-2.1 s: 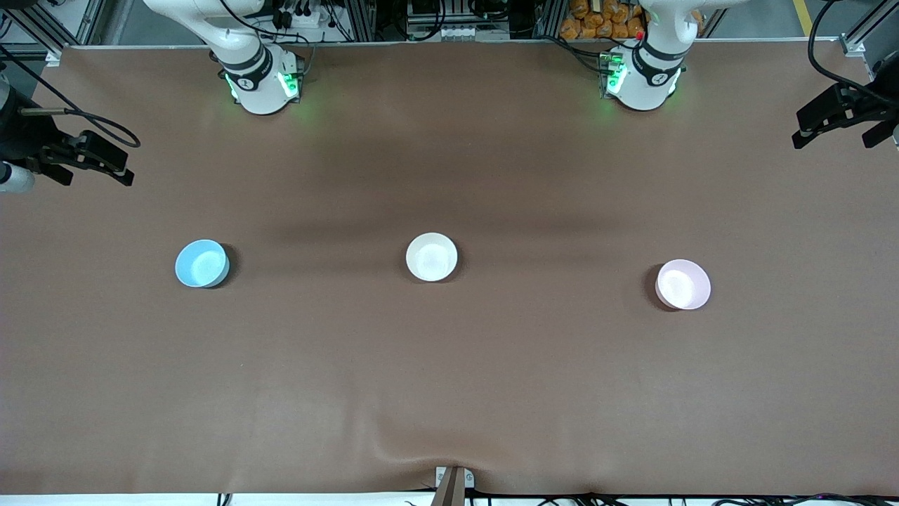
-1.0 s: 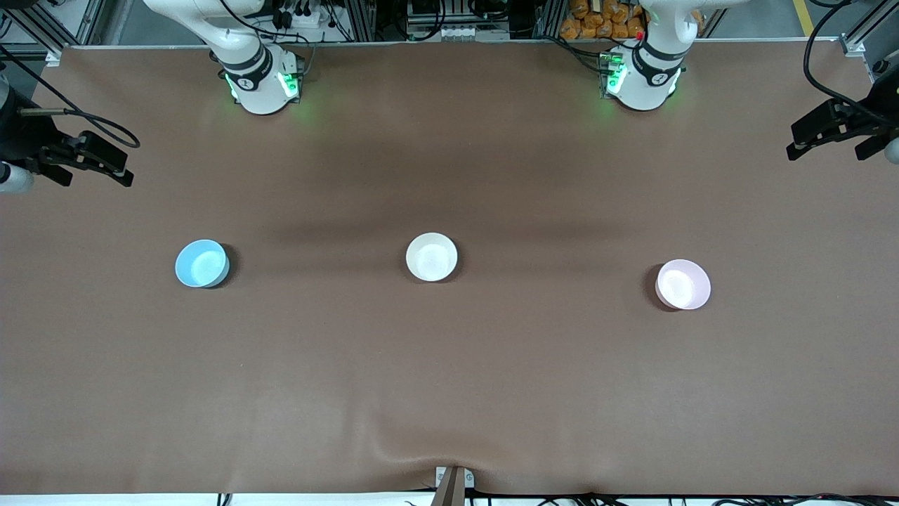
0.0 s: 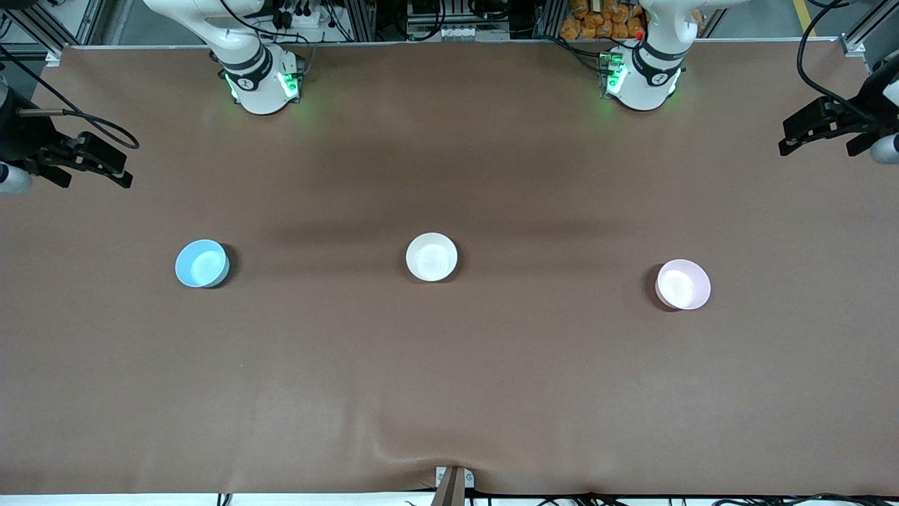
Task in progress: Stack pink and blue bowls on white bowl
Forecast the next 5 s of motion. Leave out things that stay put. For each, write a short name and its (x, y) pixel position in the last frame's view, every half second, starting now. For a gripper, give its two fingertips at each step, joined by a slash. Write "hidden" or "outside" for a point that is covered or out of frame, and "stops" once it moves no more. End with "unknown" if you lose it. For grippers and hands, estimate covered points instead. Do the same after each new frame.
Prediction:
pink bowl: (683, 285) (683, 285) (683, 285) (683, 285) (683, 285) (683, 285) (683, 285) (682, 281) (667, 281) (610, 264) (535, 235)
robot's left gripper: (784, 150)/(846, 150) (772, 153)/(834, 153) (752, 200)/(807, 198) (719, 242)/(764, 239) (717, 262)/(756, 256) (699, 276)/(732, 271) (696, 278)/(721, 274) (700, 278)/(710, 276) (697, 283)/(698, 283) (652, 273)/(653, 273) (570, 246)/(571, 246)

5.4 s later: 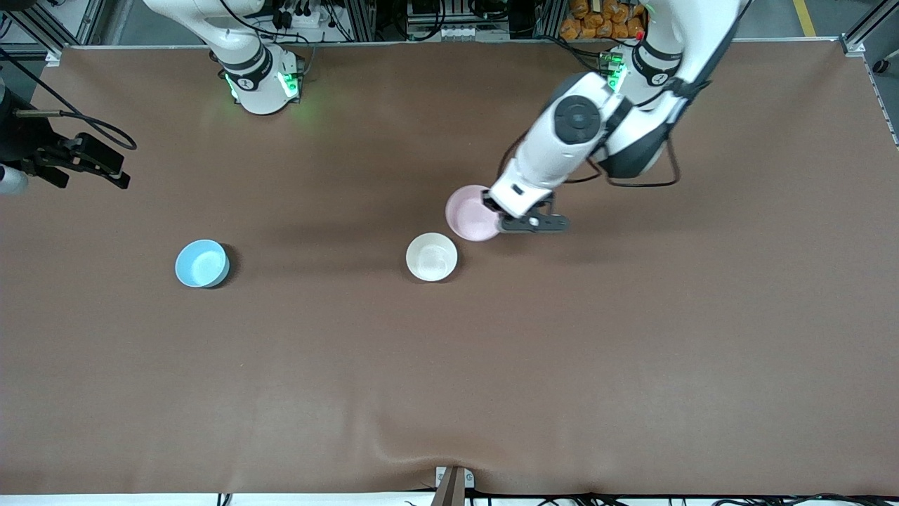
pink bowl: (475, 212) (440, 229) (430, 246) (430, 251) stops
robot's left gripper: (498, 214)/(500, 214) (464, 229)/(466, 229) (453, 243)/(454, 243) (453, 247)/(454, 247) (445, 254)/(458, 253) (467, 272)/(507, 264) (570, 238)/(622, 226) (703, 198)/(761, 186) (757, 184)/(819, 175) (789, 161)/(851, 156) (774, 149)/(835, 144)
robot's right gripper: (69, 183)/(125, 183) (69, 183)/(125, 183) (69, 183)/(125, 183) (69, 183)/(125, 183) (69, 183)/(126, 184) (62, 185)/(118, 187) (59, 215)/(106, 224) (73, 243)/(113, 249) (119, 253)/(150, 255) (153, 263)/(176, 265) (168, 267)/(185, 268)

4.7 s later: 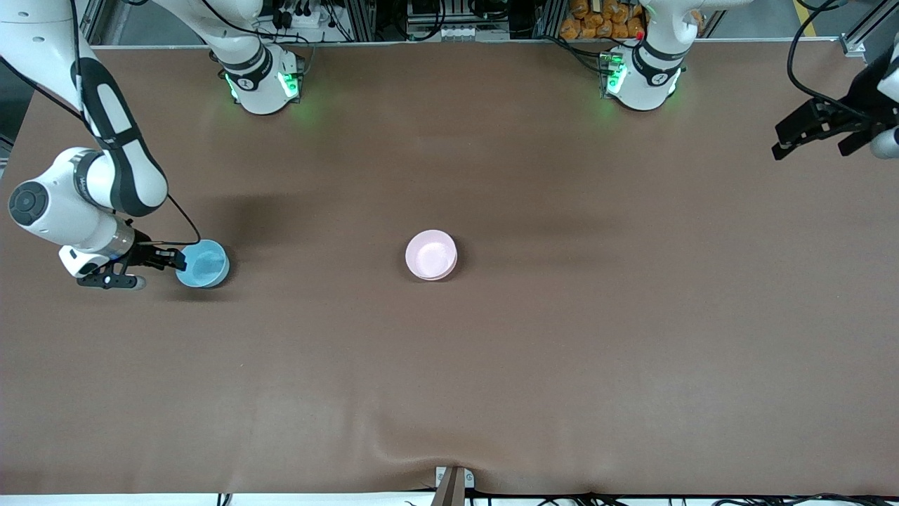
blue bowl: (202, 264) (202, 264) (222, 274) (275, 286) (357, 280) (418, 262) (434, 248) stops
robot's right gripper: (162, 266)/(183, 267) (173, 268)/(184, 269) (192, 270)/(193, 270) (250, 280)/(251, 281) (328, 272)/(329, 272) (407, 250)/(408, 250) (411, 242)/(412, 243) (410, 237)/(411, 238) (410, 242)/(413, 243) (387, 250)/(416, 264) (271, 284)/(306, 309)

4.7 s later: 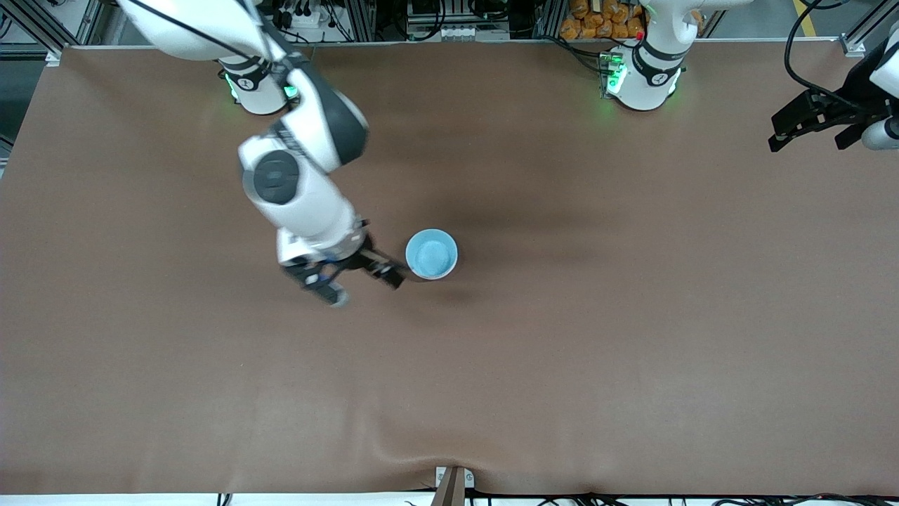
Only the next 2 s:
robot's right gripper: (360, 263)/(394, 284) (216, 281)/(254, 304) (129, 244)/(178, 257) (72, 178)/(129, 188) (66, 169)/(124, 175)

